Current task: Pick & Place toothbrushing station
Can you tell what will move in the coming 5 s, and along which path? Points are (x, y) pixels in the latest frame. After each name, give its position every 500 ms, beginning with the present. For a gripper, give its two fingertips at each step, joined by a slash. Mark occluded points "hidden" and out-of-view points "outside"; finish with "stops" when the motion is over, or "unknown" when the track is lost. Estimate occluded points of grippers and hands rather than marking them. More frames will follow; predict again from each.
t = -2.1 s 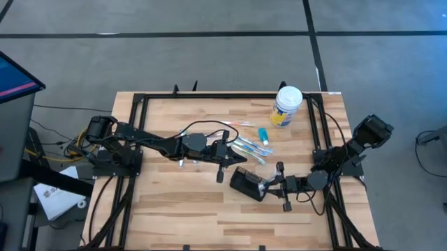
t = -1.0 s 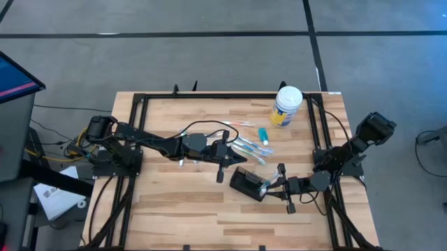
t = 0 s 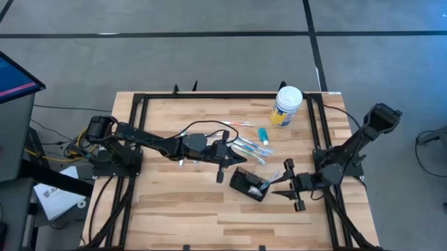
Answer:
robot's left gripper: (247, 160)/(247, 160) (246, 161)/(246, 161) (237, 138)/(237, 139) (224, 120)/(225, 123) (221, 117)/(222, 121) (220, 126)/(222, 130) (219, 131)/(220, 135) (218, 132)/(220, 136) (219, 133)/(219, 135) (220, 132)/(220, 132) (224, 129)/(224, 129)
robot's right gripper: (272, 192)/(270, 184) (277, 175)/(276, 169) (278, 162)/(278, 157) stops

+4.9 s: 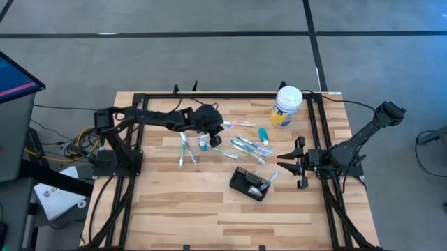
purple and white toothbrush: (216, 132) (221, 135) (228, 135) (235, 145) (236, 157) (234, 163) (231, 166) (229, 170) (235, 172) (239, 173) (240, 173)
robot's left gripper: (223, 130)/(223, 130) (229, 132)/(229, 132) (235, 133)/(235, 133) (242, 144)/(242, 144) (242, 156)/(242, 157) (231, 163)/(231, 163) (230, 166)/(230, 166) (235, 169)/(235, 169) (242, 171)/(242, 171) (245, 171)/(245, 171) (246, 171)/(246, 171)

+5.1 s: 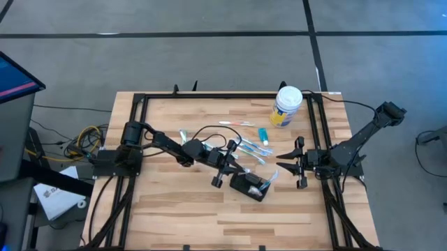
robot's left gripper: (246, 171)/(246, 171) (246, 173)/(246, 173) (246, 174)/(246, 174) (246, 174)/(246, 174) (248, 169)/(247, 173) (248, 168)/(247, 172) (242, 166)/(240, 170) (229, 157)/(228, 160) (219, 152)/(219, 156) (211, 144)/(212, 147) (207, 142)/(207, 146)

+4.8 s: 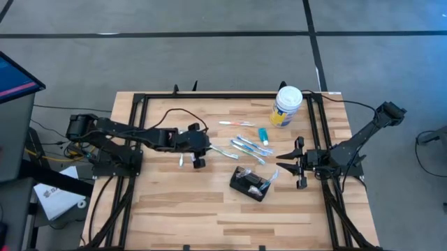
robot's left gripper: (210, 144)/(211, 147) (206, 137)/(207, 145) (202, 134)/(204, 144) (201, 139)/(203, 147) (202, 140)/(203, 148) (204, 141)/(205, 149) (205, 141)/(205, 149) (205, 141)/(206, 148) (205, 143)/(206, 147) (205, 144)/(206, 148) (209, 146)/(209, 150)

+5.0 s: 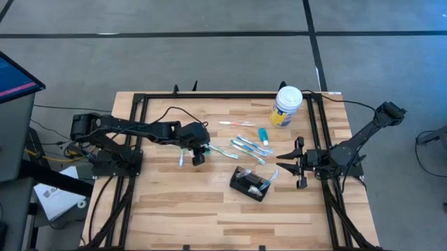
small teal toothpaste tube: (205, 149) (214, 161) (225, 177) (241, 184) (245, 182) (246, 181) (246, 185) stops
robot's left gripper: (209, 146)/(209, 150) (217, 157)/(217, 161) (229, 174)/(229, 178) (246, 181)/(245, 185) (248, 177)/(248, 181) (249, 177)/(249, 182) (249, 181)/(249, 185) stops

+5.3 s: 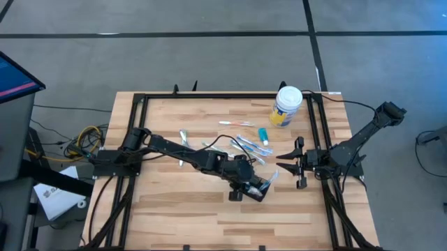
robot's left gripper: (250, 182)/(249, 187) (250, 182)/(249, 187) (250, 182)/(250, 187) (250, 181)/(250, 188) (251, 181)/(250, 188) (251, 183)/(250, 190) (251, 182)/(249, 189) (242, 167)/(241, 173) (224, 144)/(224, 150) (220, 141)/(220, 146) (224, 149)/(223, 154)

